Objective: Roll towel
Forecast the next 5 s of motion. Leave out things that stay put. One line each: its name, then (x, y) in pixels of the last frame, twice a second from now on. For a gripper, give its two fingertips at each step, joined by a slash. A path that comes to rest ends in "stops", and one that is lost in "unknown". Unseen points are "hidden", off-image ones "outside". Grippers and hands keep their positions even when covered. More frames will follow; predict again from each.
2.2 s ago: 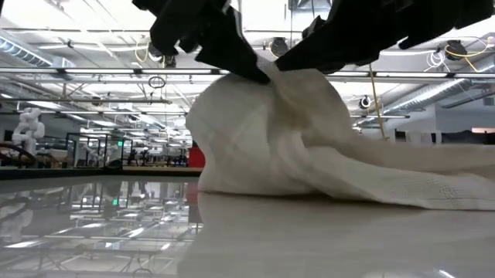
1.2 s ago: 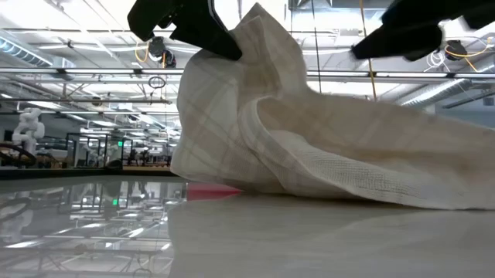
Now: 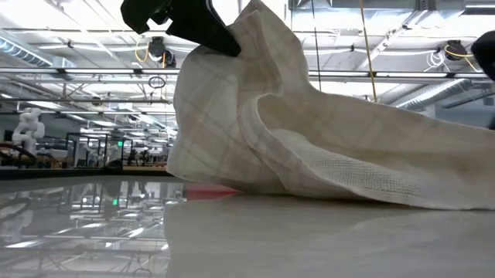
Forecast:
beige plaid towel: (317, 132) (317, 132) (317, 83) (307, 81) (297, 78) (286, 81) (275, 85) (265, 81) (242, 79) (241, 72) (239, 77)
robot's left gripper: (235, 47)/(235, 48) (234, 46)/(234, 47) outside outside outside outside outside outside outside outside outside
robot's right gripper: outside outside/(479, 157) (445, 30)/(445, 30) outside outside outside outside outside outside outside outside

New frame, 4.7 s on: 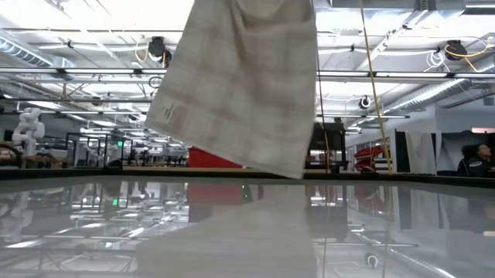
beige plaid towel: (244, 69) (236, 81) (232, 87) (228, 92) (225, 101) (232, 130) (238, 160) (240, 169) stops
robot's left gripper: outside outside outside outside outside (92, 35)/(90, 34) (17, 89)/(13, 88) (5, 101)/outside outside outside outside
robot's right gripper: outside outside (337, 37)/(337, 37) (371, 43)/(371, 43) (387, 1)/(386, 2) outside/(378, 14) (464, 23)/(402, 65) (380, 38)/(341, 60) outside/(253, 28) outside outside

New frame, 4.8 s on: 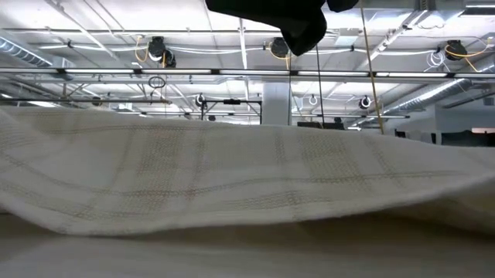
beige plaid towel: (240, 171) (240, 171) (240, 171) (240, 171) (240, 171) (240, 171) (240, 171) (238, 169) (231, 158) (224, 148) (224, 153)

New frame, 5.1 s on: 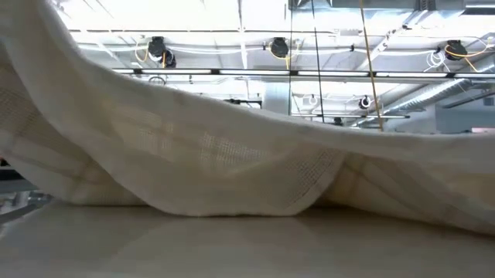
beige plaid towel: (224, 154) (226, 155) (230, 157) (241, 160) (252, 164) (259, 167) (259, 169) (260, 170) stops
robot's left gripper: outside outside outside outside outside outside outside (39, 115)/(38, 115) (102, 119)/(102, 119) (144, 175)/(143, 175) (189, 176)/(189, 176)
robot's right gripper: outside outside outside (453, 51)/(452, 51) (486, 40)/(485, 40) outside outside (254, 105)/(253, 108) (240, 164)/(240, 164) (270, 188)/(270, 188) (286, 189)/(286, 189)

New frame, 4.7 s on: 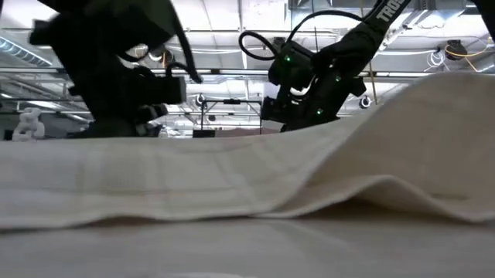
beige plaid towel: (267, 171) (262, 171) (257, 170) (251, 170) (251, 170) (251, 171) (253, 171) (249, 164) (244, 158) (239, 151) (234, 146)
robot's left gripper: (160, 182)/(160, 182) (191, 160)/(191, 160) (132, 103)/(115, 101) (117, 131)/(89, 145) (116, 149)/(89, 164) (128, 179)/(103, 197) (110, 196)/(108, 198) (126, 105)/(125, 106) (63, 87)/(63, 87) (95, 72)/(94, 72) (132, 50)/(131, 50)
robot's right gripper: (276, 190)/(276, 190) (290, 181)/(290, 181) (282, 113)/(283, 114) (277, 69)/(276, 72) (283, 66)/(282, 69) (283, 66)/(281, 69) (283, 66)/(282, 69) (284, 67)/(282, 69) (301, 84)/(299, 87) (291, 27)/(287, 35) (219, 83)/(220, 83)

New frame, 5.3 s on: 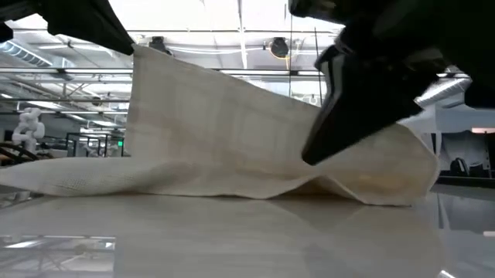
beige plaid towel: (232, 145) (236, 174) (235, 174) (234, 174) (233, 171) (224, 162) (207, 151) (205, 151) (203, 151) (204, 156) (213, 168)
robot's left gripper: (131, 48)/(131, 49) (130, 24)/(130, 24) (74, 70)/(38, 72) (67, 144)/(21, 168) (55, 159)/(51, 161) (97, 63)/(95, 64) (133, 26)/(132, 27) (127, 26)/(126, 27) (99, 32)/(98, 32) (54, 38)/(52, 38) (35, 90)/(30, 90)
robot's right gripper: (305, 158)/(305, 157) (322, 171)/(322, 171) (315, 168)/(315, 168) (311, 168)/(311, 168) (311, 167)/(311, 167) (246, 65)/(249, 68) (210, 138)/(212, 137) (267, 186)/(267, 186) (305, 209)/(305, 209) (341, 204)/(341, 204) (342, 197)/(342, 197)

